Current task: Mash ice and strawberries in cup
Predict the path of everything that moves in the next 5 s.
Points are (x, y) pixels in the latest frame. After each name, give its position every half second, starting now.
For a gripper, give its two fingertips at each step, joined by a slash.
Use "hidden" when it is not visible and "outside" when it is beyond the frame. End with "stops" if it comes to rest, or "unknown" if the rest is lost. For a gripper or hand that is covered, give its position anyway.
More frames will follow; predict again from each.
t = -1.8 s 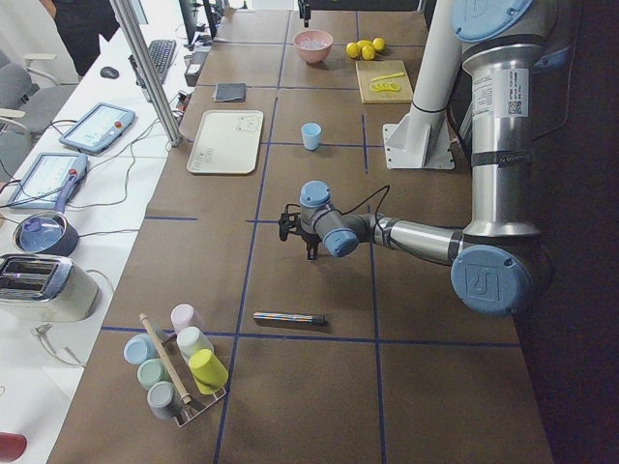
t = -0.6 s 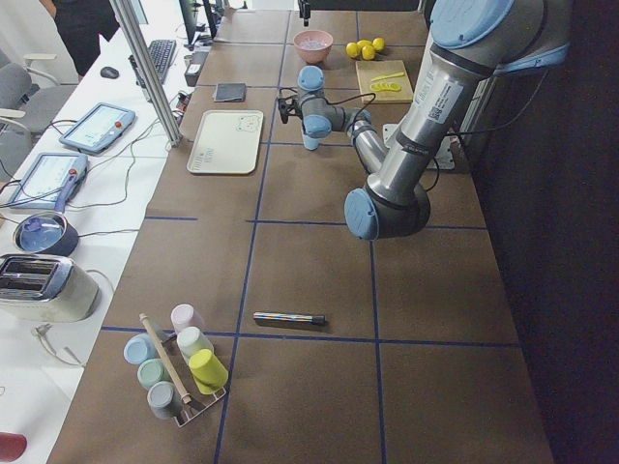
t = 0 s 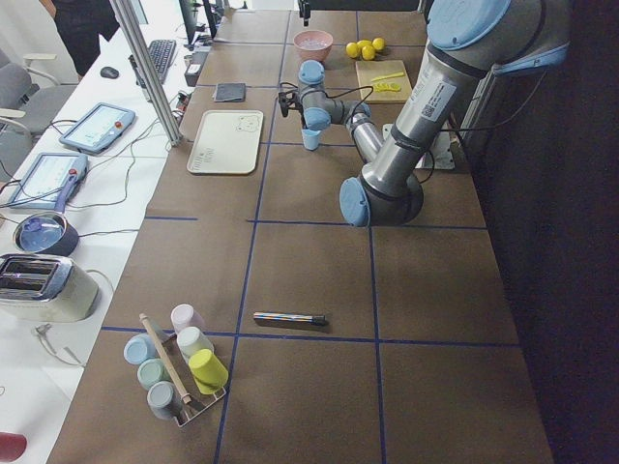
robot's left gripper: (304, 129)/(303, 122) (305, 129)/(304, 121) (307, 134)/(304, 117) (302, 156)/(302, 139) (286, 214)/(291, 196) (273, 274)/(278, 254) (268, 308)/(273, 284) (270, 321)/(274, 296) (271, 324)/(275, 299) (271, 333)/(275, 307) (273, 331)/(275, 314)

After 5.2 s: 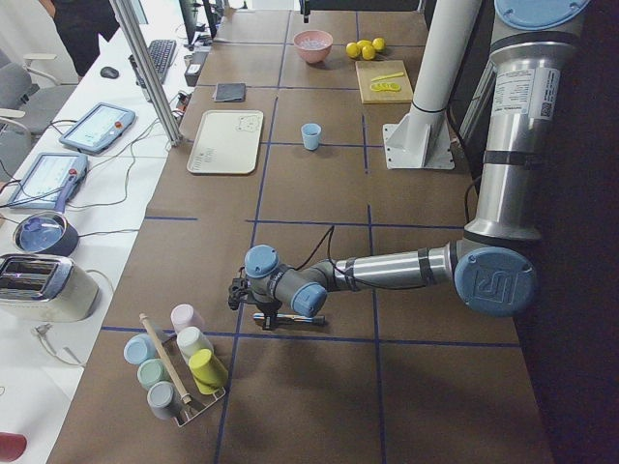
steel muddler with black tip: (289, 318) (286, 270) (296, 203) (305, 146) (306, 115) (306, 100) (304, 100) (306, 104) (309, 109) (310, 104) (311, 93)
robot's left gripper: (274, 327)/(275, 316) (275, 284)/(276, 276) (277, 205)/(280, 197) (294, 131)/(299, 124) (294, 97)/(300, 93) (294, 89)/(299, 85) (295, 91)/(301, 87) (299, 98)/(304, 95) (300, 101)/(305, 98) (301, 102)/(306, 99) (302, 93)/(307, 90)

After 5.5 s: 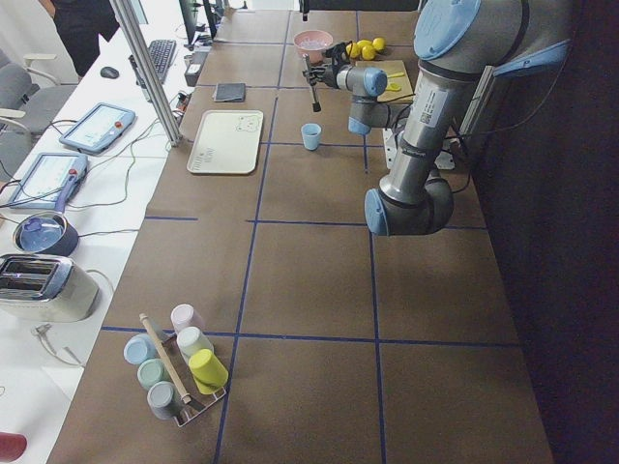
steel muddler with black tip: (311, 83) (299, 113) (286, 144) (288, 196) (289, 248) (290, 300) (291, 306) (291, 310) (292, 315) stops
robot's left gripper: (303, 74)/(308, 71) (297, 87)/(302, 84) (273, 140)/(278, 137) (268, 213)/(273, 208) (268, 278)/(270, 271) (276, 309)/(277, 301) (276, 319)/(277, 311) (276, 320)/(277, 312) (277, 321)/(278, 313) (277, 322)/(279, 314) (275, 327)/(279, 304)
robot's right gripper: (305, 25)/(302, 17) (305, 24)/(302, 16) (306, 23)/(303, 15) (307, 22)/(304, 15) (310, 16)/(308, 8) stops

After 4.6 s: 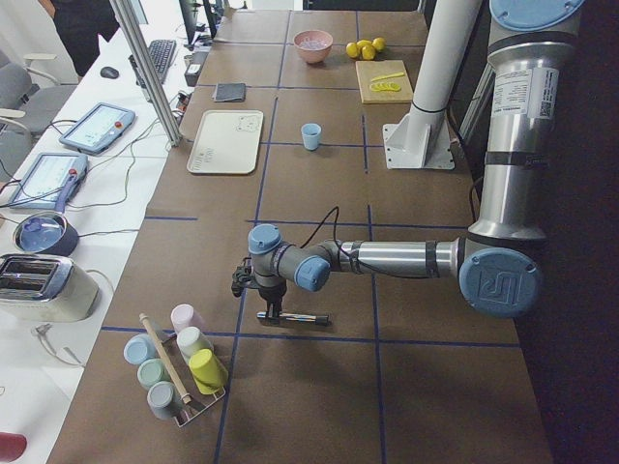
robot's left gripper: (277, 323)/(279, 313) (275, 324)/(280, 300) (264, 308)/(271, 280) (260, 332)/(269, 298) (273, 327)/(276, 291) (278, 326)/(279, 290) (286, 332)/(286, 296) stops

